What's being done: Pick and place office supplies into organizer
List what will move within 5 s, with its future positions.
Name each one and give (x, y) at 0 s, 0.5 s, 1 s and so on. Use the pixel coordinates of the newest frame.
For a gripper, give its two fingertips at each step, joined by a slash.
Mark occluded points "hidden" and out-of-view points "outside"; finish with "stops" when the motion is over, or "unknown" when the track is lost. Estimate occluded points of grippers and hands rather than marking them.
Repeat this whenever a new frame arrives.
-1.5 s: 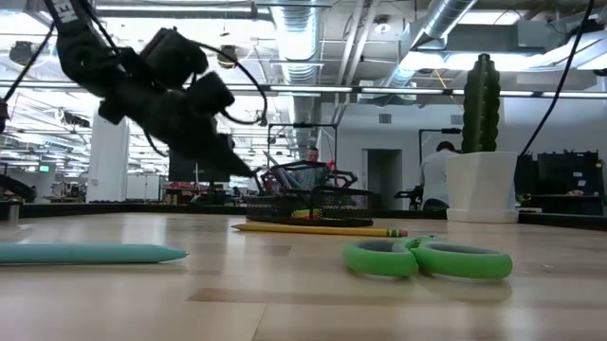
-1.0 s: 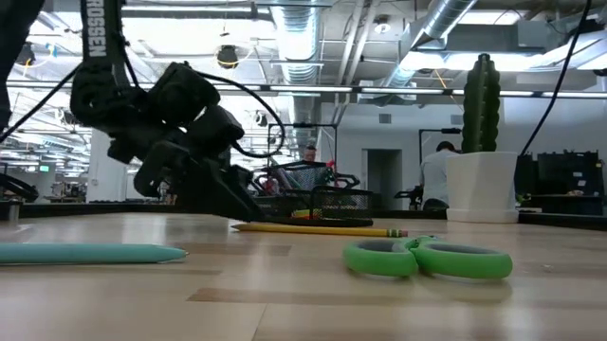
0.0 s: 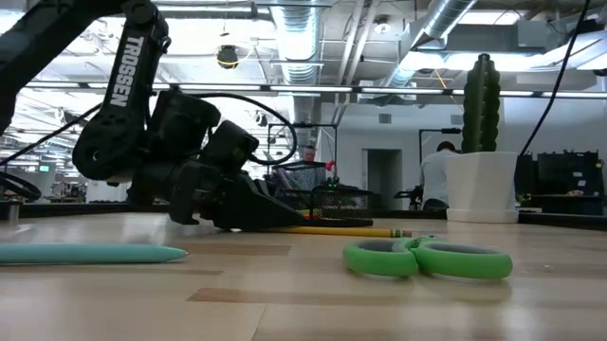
robot's left gripper: (283, 254)/(283, 254) (292, 254)/(288, 254) (295, 255)/(285, 257) (288, 261)/(280, 265) (287, 261)/(279, 266) (296, 261)/(290, 265) stops
robot's right gripper: outside outside outside outside/(371, 8) (368, 35)/(370, 52) (356, 133)/(360, 142) (365, 235)/(370, 235) (389, 241)/(392, 240) (400, 256)/(401, 253) (404, 262)/(404, 262) (405, 256)/(407, 256)

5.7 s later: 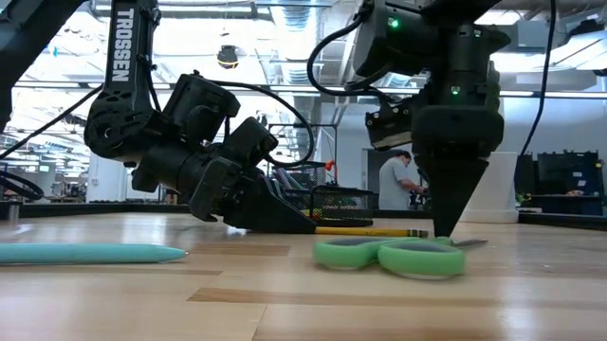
yellow pencil: (335, 231) (335, 231) (335, 231) (335, 231) (334, 226) (330, 199) (325, 164) (304, 142) (282, 156) (289, 164) (295, 172)
robot's left gripper: (296, 264)/(294, 264) (296, 264)/(294, 265) (296, 264)/(294, 265) (296, 264)/(294, 265) (299, 258)/(298, 258) (302, 223)/(301, 222) (294, 165)/(292, 166) (292, 104)/(290, 107) (269, 125)/(266, 126) (297, 154)/(291, 160) (305, 118)/(297, 127)
robot's right gripper: (445, 250)/(444, 249) (430, 248)/(430, 246) (419, 245)/(418, 244) (428, 247)/(427, 246) (423, 246)/(423, 245) (378, 200)/(378, 200) (357, 84)/(357, 84) (339, 4)/(339, 4) outside outside outside

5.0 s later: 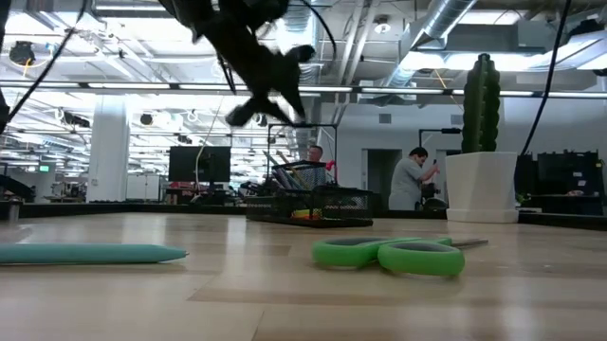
robot's left gripper: (305, 118)/(297, 127) (226, 70)/(219, 62) (43, 49)/(20, 23) (25, 114)/(5, 100) outside outside outside outside outside outside outside
robot's right gripper: outside outside outside (336, 11)/(336, 11) (333, 9)/(333, 9) (334, 10)/(334, 10) (335, 10)/(335, 10) (341, 17)/(341, 17) (341, 20)/(341, 20) (338, 6)/(338, 6) outside

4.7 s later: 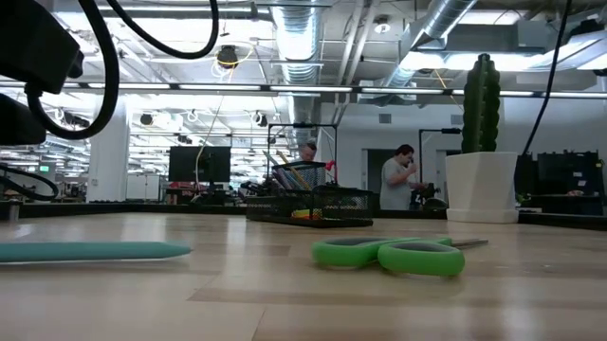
teal pen: (94, 251) (94, 252) (94, 252) (95, 251) (96, 251) (97, 250) (97, 250) (97, 249) (98, 243) (101, 233) (105, 202)
robot's right gripper: outside outside outside outside outside (216, 29)/(196, 74) (186, 121)/(179, 135) (169, 163)/(169, 170) (128, 254)/(132, 255) (141, 273)/(142, 272) (132, 209)/(134, 210)

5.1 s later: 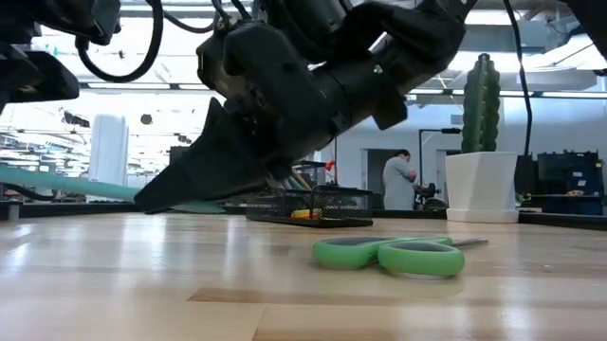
teal pen: (106, 190) (116, 186) (145, 153) (212, 106) (296, 100) (330, 119) (323, 125) (290, 123) (290, 147) (288, 172) (282, 174)
robot's left gripper: outside (23, 173)/(7, 169) (131, 92)/(128, 89) (162, 7)/(166, 2) (155, 6)/(159, 4) (161, 14)/(164, 15) (159, 21)/(163, 23) stops
robot's right gripper: (136, 197)/(139, 200) (138, 194)/(140, 195) (148, 173)/(150, 175) (224, 115)/(226, 116) (318, 102)/(320, 103) (328, 135)/(330, 136) (332, 143)/(334, 144) (282, 124)/(283, 125) (294, 148)/(296, 148) (296, 177)/(298, 178) (290, 178)/(298, 179)

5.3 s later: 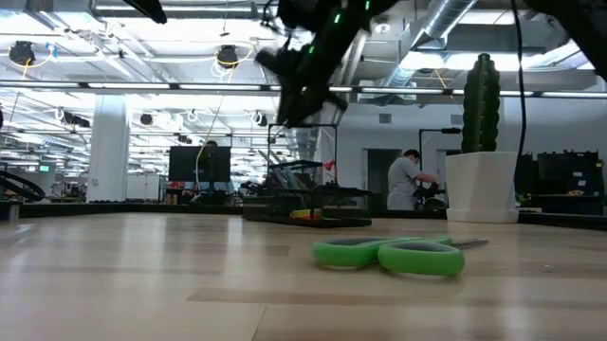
green-handled scissors: (397, 256) (397, 256) (397, 256) (397, 256) (405, 257) (411, 257) (389, 245) (270, 196) (274, 182) (278, 167) (282, 155)
robot's left gripper: (162, 24)/(166, 24) (167, 30)/(170, 29) (178, 41)/(180, 41) (176, 46)/(176, 47) (176, 46)/(175, 47) (176, 46)/(175, 47) (175, 46)/(176, 47) (180, 36)/(181, 36) outside outside outside
robot's right gripper: (279, 132)/(286, 135) (330, 42)/(331, 51) (351, 96)/(346, 105) (366, 194)/(357, 200) (336, 202)/(329, 205) (352, 275)/(344, 274) (282, 289)/(281, 289) (233, 201)/(233, 201) (257, 59)/(257, 60) (282, 96)/(283, 96) (288, 143)/(289, 142)

